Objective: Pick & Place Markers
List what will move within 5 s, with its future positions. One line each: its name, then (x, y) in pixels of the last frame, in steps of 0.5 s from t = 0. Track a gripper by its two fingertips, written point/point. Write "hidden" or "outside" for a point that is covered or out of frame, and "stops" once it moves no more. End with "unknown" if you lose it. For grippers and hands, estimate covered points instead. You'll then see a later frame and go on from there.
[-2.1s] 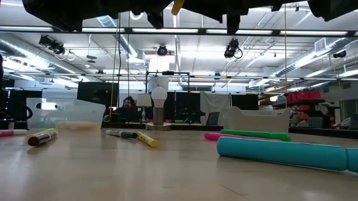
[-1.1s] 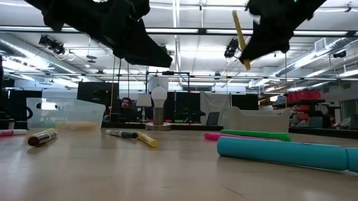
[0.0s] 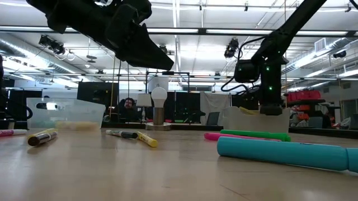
pink and white marker: (7, 133) (7, 133) (7, 133) (7, 133) (7, 133) (7, 133) (6, 133) (5, 133) (7, 130) (17, 113) (28, 96)
robot's left gripper: (171, 68)/(172, 64) (171, 68)/(172, 65) (171, 68)/(172, 65) (172, 66)/(172, 65) (162, 73)/(163, 73) (36, 106)/(39, 106) outside outside outside outside (27, 98)/(28, 97)
robot's right gripper: (271, 127)/(271, 125) (257, 107)/(259, 103) (220, 47)/(222, 51) (216, 12)/(215, 19) (193, 54)/(194, 58) (188, 58)/(189, 64) (187, 60)/(188, 65) stops

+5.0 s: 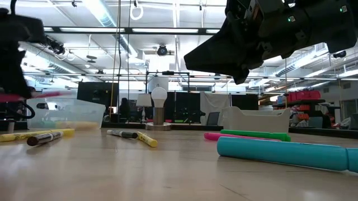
pink and white marker: (28, 96) (89, 57) (135, 30) (150, 23) (152, 23) (154, 23) hidden hidden hidden hidden hidden
robot's left gripper: (27, 98)/(28, 97) (91, 57)/(91, 55) (142, 23)/(142, 21) (156, 25)/(155, 22) (156, 24)/(156, 21) (159, 27)/(158, 24) (158, 33)/(157, 25) (156, 40)/(155, 26) (156, 40)/(156, 28) (156, 41)/(155, 28) (155, 43)/(155, 31)
robot's right gripper: (186, 60)/(187, 65) (185, 59)/(187, 65) (174, 11)/(178, 29) outside/(172, 1) outside outside outside outside outside outside outside

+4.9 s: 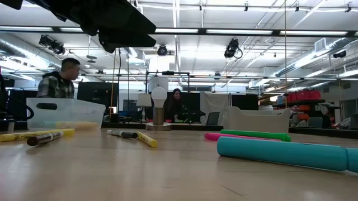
green highlighter: (255, 136) (255, 136) (255, 136) (255, 136) (256, 136) (256, 136) (257, 134) (241, 55) hidden hidden hidden
robot's left gripper: (155, 43)/(155, 31) (155, 44)/(155, 32) (157, 46)/(158, 34) (157, 48)/(159, 37) (157, 48)/(159, 37) (157, 50)/(158, 39) (157, 50)/(158, 39) (156, 51)/(156, 43) outside outside outside
robot's right gripper: outside outside outside (273, 12)/(272, 29) (247, 101)/(249, 104) (271, 138)/(271, 135) (281, 150)/(281, 149) (240, 68)/(241, 71) outside outside outside

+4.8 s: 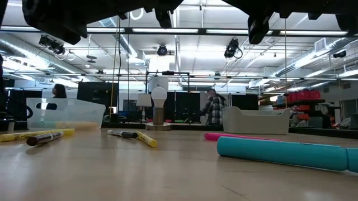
green highlighter: hidden hidden (137, 43) (93, 76) (85, 98) (73, 112) (64, 121) (61, 124) stops
robot's left gripper: outside outside (133, 54)/(135, 53) (84, 79)/(87, 79) (73, 101)/(75, 102) (67, 112)/(70, 114) (64, 112)/(69, 116) (76, 84)/(82, 86) (124, 64)/(126, 58) (129, 60)/(127, 53) (135, 62)/(133, 54)
robot's right gripper: outside outside/(215, 2) (216, 9)/(214, 26) (215, 12)/(213, 27) (215, 14)/(213, 29) (216, 17)/(214, 31) (216, 16)/(214, 31) (217, 22)/(215, 36) (212, 32)/(212, 45) (234, 95)/(234, 99) (250, 142)/(251, 140)

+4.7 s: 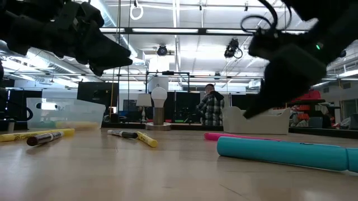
pink highlighter: (243, 139) (242, 139) (242, 138) (247, 129) (252, 121) (256, 113) hidden hidden hidden hidden hidden
robot's left gripper: (132, 62)/(130, 54) (135, 61)/(133, 53) (134, 53)/(131, 44) (135, 51)/(131, 42) stops
robot's right gripper: (244, 115)/(245, 116) (253, 153)/(254, 150) (247, 143)/(248, 143) (259, 68)/(259, 68) (269, 92)/(269, 92) (252, 119)/(252, 119) (256, 105)/(256, 100) (224, 49)/(224, 51) (247, 71)/(239, 75) (304, 96)/(263, 107) outside/(305, 150)

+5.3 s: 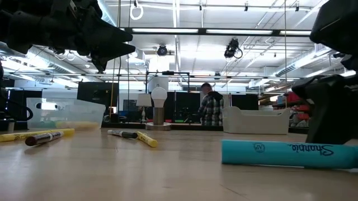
teal Sharpie highlighter: (302, 155) (238, 92) (200, 54) hidden hidden hidden (103, 52) (88, 87) (79, 109) (73, 115) (68, 118)
robot's left gripper: (135, 49)/(132, 39) (132, 39)/(127, 28) (126, 8)/outside outside outside outside (105, 52)/(107, 52) (82, 89)/(85, 90) (77, 111)/(81, 112) (75, 112)/(79, 113) (72, 117)/(76, 118)
robot's right gripper: outside/(307, 176) (294, 150)/(288, 147) (193, 13)/(194, 17) outside outside (184, 9)/(187, 22) (186, 35)/(189, 47) stops

